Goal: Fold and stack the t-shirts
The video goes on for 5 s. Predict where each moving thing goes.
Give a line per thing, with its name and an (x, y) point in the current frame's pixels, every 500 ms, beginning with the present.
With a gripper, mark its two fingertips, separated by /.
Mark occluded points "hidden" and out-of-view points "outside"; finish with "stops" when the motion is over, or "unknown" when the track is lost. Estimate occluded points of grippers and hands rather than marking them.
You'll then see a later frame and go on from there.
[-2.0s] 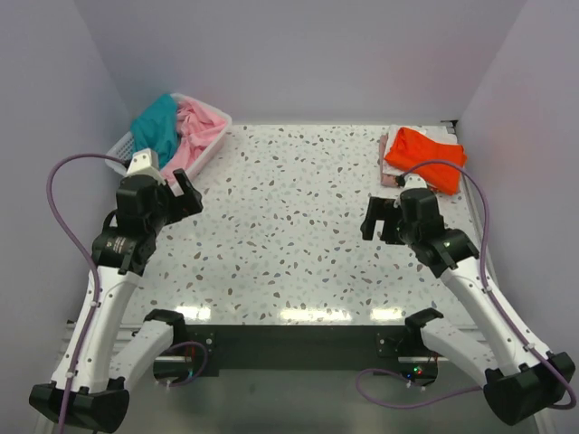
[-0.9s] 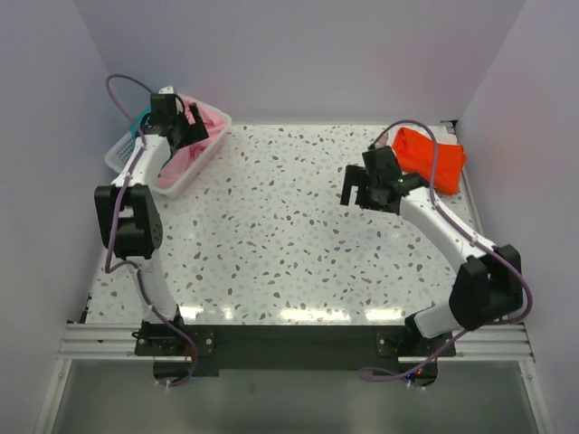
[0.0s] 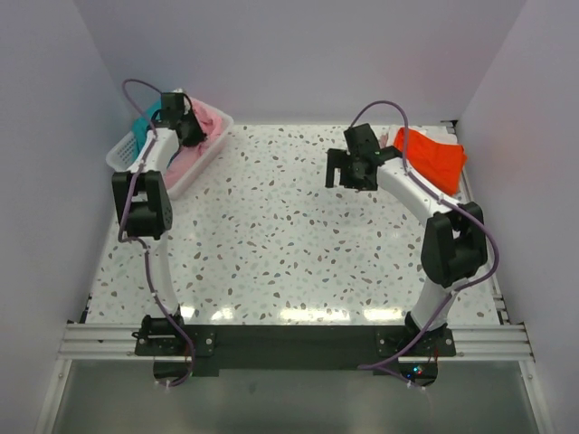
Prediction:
pink t-shirt: (192, 141) (201, 111) (252, 211) (274, 253) (274, 253) (274, 253) (278, 249) (297, 230) (306, 221) stops
robot's left gripper: (205, 138)/(206, 138) (207, 58)/(208, 58) (220, 172)/(244, 173) (194, 252)/(223, 244) (194, 276)/(222, 264) (203, 278)/(229, 265) (218, 272)/(242, 259) (247, 226)/(272, 218) (237, 203)/(265, 200) (213, 231)/(240, 223) (226, 224)/(243, 219)
robot's right gripper: (329, 186)/(358, 188) (339, 190)/(369, 193) (350, 215)/(380, 218) (349, 252)/(378, 256) (348, 265)/(376, 272) (347, 268)/(366, 273) (349, 270)/(352, 271) (354, 238)/(354, 238) (365, 226)/(365, 226) (365, 235)/(365, 235) (365, 236)/(365, 236)

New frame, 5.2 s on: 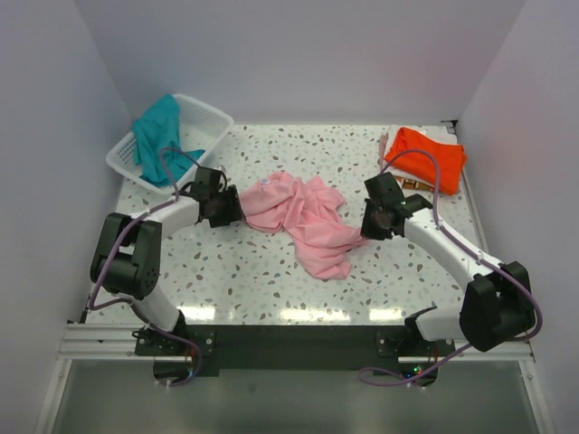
pink t-shirt: (306, 219) (306, 219) (316, 211) (298, 158) (275, 167) (305, 217) (313, 245) (311, 251) (310, 249) (312, 242) (315, 225)
robot's left gripper: (230, 223)/(245, 218) (245, 222)/(245, 222) (240, 152)/(240, 152) (176, 74)/(176, 74) (122, 101)/(122, 101) (196, 71)/(196, 71) (258, 144)/(281, 139) (253, 183)/(278, 179) (242, 230)/(268, 225) (251, 217)/(277, 212) (262, 190)/(287, 187)
robot's right gripper: (365, 236)/(365, 236) (364, 235)/(364, 235) (366, 171)/(366, 171) (410, 96)/(410, 96) (484, 120)/(484, 120) (457, 125)/(457, 125) (404, 166)/(427, 172) (378, 178)/(407, 186) (351, 228)/(379, 236) (350, 230)/(377, 239) (353, 210)/(379, 219)

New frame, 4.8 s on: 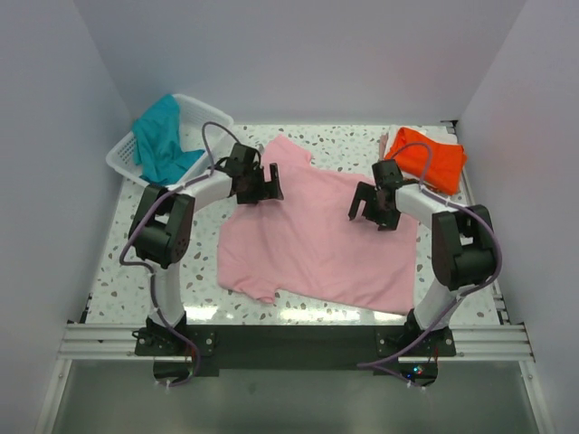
pink t-shirt: (315, 229) (316, 220) (316, 220) (316, 220) (316, 220) (316, 220) (314, 220) (310, 222) (310, 222) (311, 220) (316, 208)
robot's left gripper: (257, 202)/(282, 198) (264, 182)/(289, 179) (236, 198)/(264, 195) (217, 252)/(244, 244) (217, 269)/(240, 260) (234, 262)/(234, 262) (236, 243)/(237, 243) (226, 248)/(231, 245) (238, 243)/(243, 241) (245, 241)/(249, 240) (253, 220)/(256, 219)
robot's right gripper: (352, 219)/(378, 228) (351, 201)/(377, 210) (339, 207)/(367, 211) (339, 228)/(367, 231) (340, 228)/(367, 232) (339, 230)/(367, 234) (338, 241)/(365, 244) (338, 239)/(365, 243) (340, 236)/(367, 240) (340, 240)/(368, 244) (341, 230)/(368, 235)

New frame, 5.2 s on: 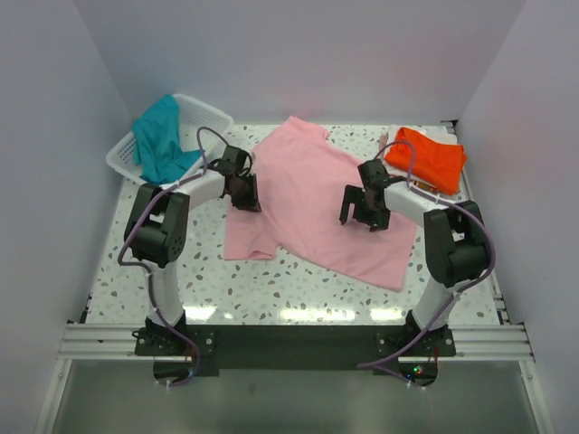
robot's left gripper: (256, 210)/(260, 209) (245, 197)/(268, 194) (220, 219)/(246, 216) (220, 242)/(237, 239) (221, 243)/(232, 241) (226, 242)/(226, 242) (220, 236)/(220, 236) (223, 233)/(223, 233) (222, 234)/(222, 234) (221, 231)/(221, 231) (216, 223)/(216, 223)
robot's right gripper: (343, 223)/(370, 229) (340, 207)/(366, 213) (335, 210)/(361, 215) (339, 218)/(366, 223) (339, 218)/(366, 223) (354, 231)/(383, 238) (381, 258)/(408, 272) (378, 281)/(401, 292) (376, 286)/(389, 293) (381, 289)/(381, 289) (381, 284)/(381, 284)

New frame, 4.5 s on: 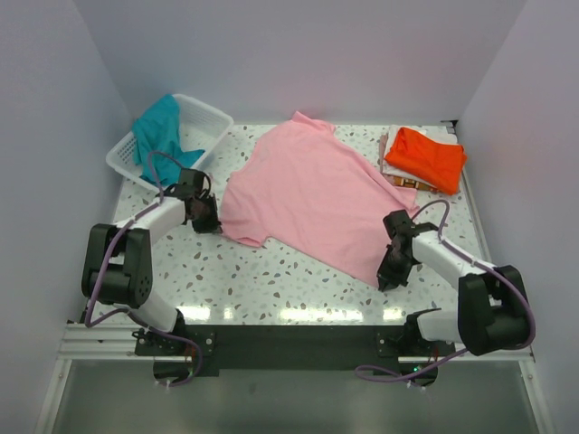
pink t-shirt: (314, 195) (314, 202) (314, 208) (313, 206) (310, 200) stops
robot's left gripper: (221, 230)/(221, 230) (215, 223)/(215, 223) (205, 224)/(205, 224) (213, 210)/(213, 210) (228, 179)/(228, 179) (242, 160)/(242, 160) (248, 155)/(248, 155) (252, 151)/(252, 151) (244, 161)/(266, 158) (246, 179)/(269, 177) (238, 200)/(261, 199)
robot's right gripper: (381, 289)/(381, 289) (381, 285)/(382, 285) (383, 298)/(383, 298) (383, 284)/(383, 284) (385, 266)/(386, 266) (386, 260)/(386, 260) (388, 252)/(388, 252) (390, 249)/(391, 249) (383, 216)/(404, 226) (355, 224)/(376, 231) (347, 237)/(367, 243)

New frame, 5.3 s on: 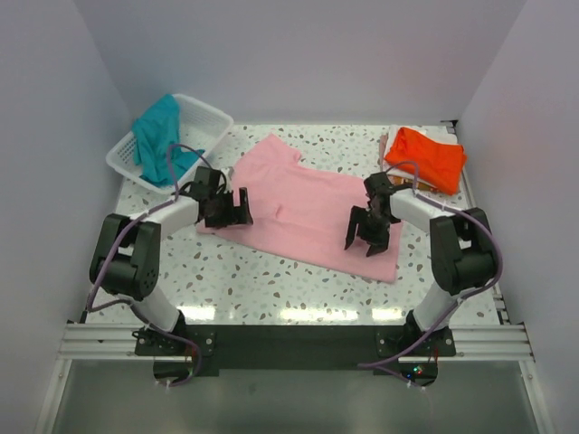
pink t-shirt: (305, 212) (305, 236) (305, 238) (304, 244) (303, 255) stops
robot's left gripper: (227, 224)/(252, 222) (223, 241)/(250, 236) (237, 216)/(263, 213) (232, 231)/(258, 230) (225, 254)/(251, 250) (227, 223)/(254, 218) (236, 184)/(265, 182) (247, 168)/(274, 165) (249, 170)/(276, 167) (250, 176)/(276, 173) (245, 173)/(264, 170)
robot's right gripper: (346, 249)/(367, 255) (352, 261)/(374, 268) (342, 239)/(362, 245) (341, 246)/(361, 251) (339, 256)/(359, 262) (345, 227)/(366, 232) (393, 198)/(409, 206) (398, 208)/(410, 214) (400, 214)/(406, 217) stops

